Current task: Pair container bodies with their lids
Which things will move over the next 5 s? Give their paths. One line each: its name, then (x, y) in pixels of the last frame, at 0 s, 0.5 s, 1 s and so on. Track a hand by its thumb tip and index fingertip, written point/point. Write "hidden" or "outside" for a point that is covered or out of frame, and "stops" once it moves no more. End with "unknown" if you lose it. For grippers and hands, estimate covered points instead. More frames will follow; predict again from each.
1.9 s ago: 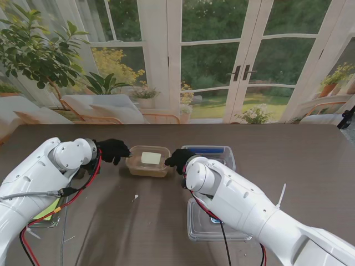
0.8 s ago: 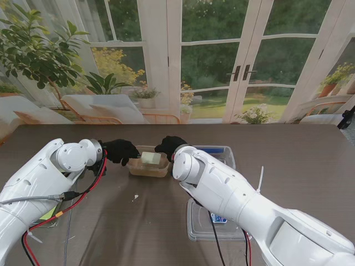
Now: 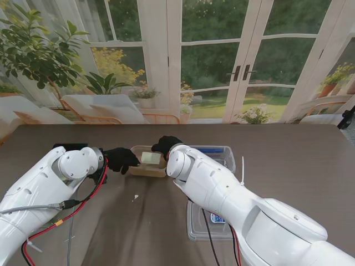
left hand: (136, 166)/(140, 163) (136, 168)/(140, 166) (136, 170)/(139, 167) (134, 170)/(138, 167) (135, 165)/(138, 162) (141, 163)/(143, 157) (147, 171)/(150, 162) (149, 178)/(153, 160) (147, 178)/(153, 156) (147, 176)/(153, 154) (149, 171)/(155, 152)
right hand: (158, 152)/(151, 149) (161, 151)/(155, 148) (163, 152)/(158, 149) (164, 152)/(158, 149) (163, 150)/(157, 147) (168, 152)/(163, 149) (183, 159)/(179, 156) (192, 160)/(192, 155) (198, 161)/(199, 155) (201, 161)/(202, 155) (203, 161)/(204, 156)

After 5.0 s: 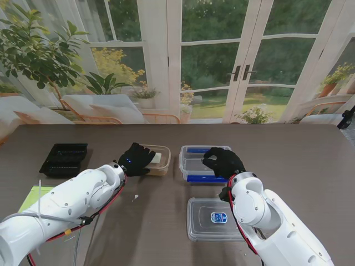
brown translucent lidded container: (150, 160) (149, 157) (150, 153) (151, 151) (152, 150) stops
left hand: (149, 171)/(155, 152) (148, 167)/(151, 148) (150, 163)/(152, 144) (151, 161)/(153, 142) (153, 160)/(154, 140) (154, 159)/(155, 139) (155, 158)/(155, 139) (156, 158)/(154, 139) (160, 172)/(158, 162) (162, 172)/(159, 164) (164, 171)/(162, 163)

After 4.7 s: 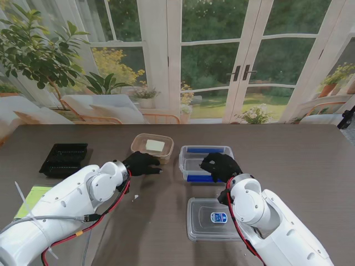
left hand: (162, 171)/(160, 163) (165, 171)/(163, 163) (164, 172)/(162, 164) (158, 175)/(156, 165) (151, 178)/(150, 166) (141, 181)/(139, 169) (118, 182)/(115, 168) (91, 181)/(90, 165) (76, 181)/(79, 166) (72, 180)/(78, 167) (72, 178)/(78, 167)
right hand: (200, 166)/(202, 162) (201, 166)/(202, 162) (201, 167)/(202, 163) (202, 169)/(202, 165) (202, 172)/(201, 166) (203, 174)/(201, 169) (203, 176)/(201, 172) (201, 177)/(199, 173) (200, 179)/(197, 176) stops

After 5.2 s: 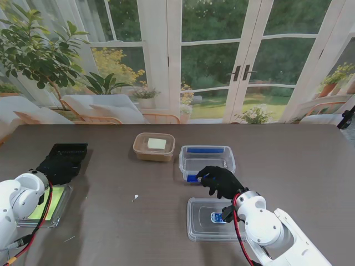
black plastic tray: (65, 160) (65, 160) (65, 160) (69, 160) (77, 159) (87, 158) (99, 163) (108, 168) (116, 172) (122, 176) (128, 178)
left hand: (72, 177)/(78, 166) (73, 176)/(78, 165) (74, 175)/(78, 164) (78, 172)/(81, 161) (83, 168)/(87, 159) (91, 166)/(95, 158) (104, 173)/(109, 163) (114, 180)/(118, 170) (122, 186)/(126, 175) (128, 191)/(132, 180) (134, 194)/(137, 182)

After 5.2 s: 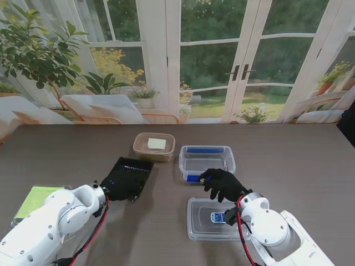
clear lid with green label: (42, 206) (42, 206) (42, 206) (42, 206) (42, 206) (42, 206) (42, 206) (42, 206) (46, 206) (58, 207) (72, 210)
left hand: (136, 194)/(139, 183) (140, 196)/(143, 185) (142, 198)/(146, 188) (140, 197)/(143, 183) (117, 197)/(116, 181) (80, 198)/(75, 183) (62, 197)/(54, 182) (53, 195)/(43, 184) (59, 198)/(48, 187) (70, 204)/(61, 191) (82, 209)/(75, 194)
right hand: (201, 181)/(198, 180) (201, 181)/(197, 181) (201, 182)/(197, 181) (201, 183)/(197, 183) (201, 184)/(197, 184) (200, 186)/(196, 186) (199, 188)/(195, 188) stops

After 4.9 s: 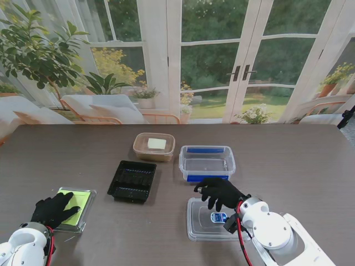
clear lid with green label: (70, 209) (85, 213) (91, 219) (94, 228) (94, 228) (93, 228) (93, 228) (95, 228) (99, 228) (103, 228) (103, 228)
left hand: (80, 208)/(73, 193) (94, 213)/(89, 197) (98, 219)/(93, 202) (104, 227)/(97, 210) (99, 223)/(89, 209) (93, 219)/(82, 208) (90, 218)/(77, 209) (93, 230)/(79, 221) (97, 235)/(83, 225) (97, 241)/(86, 227) (95, 245)/(87, 228)

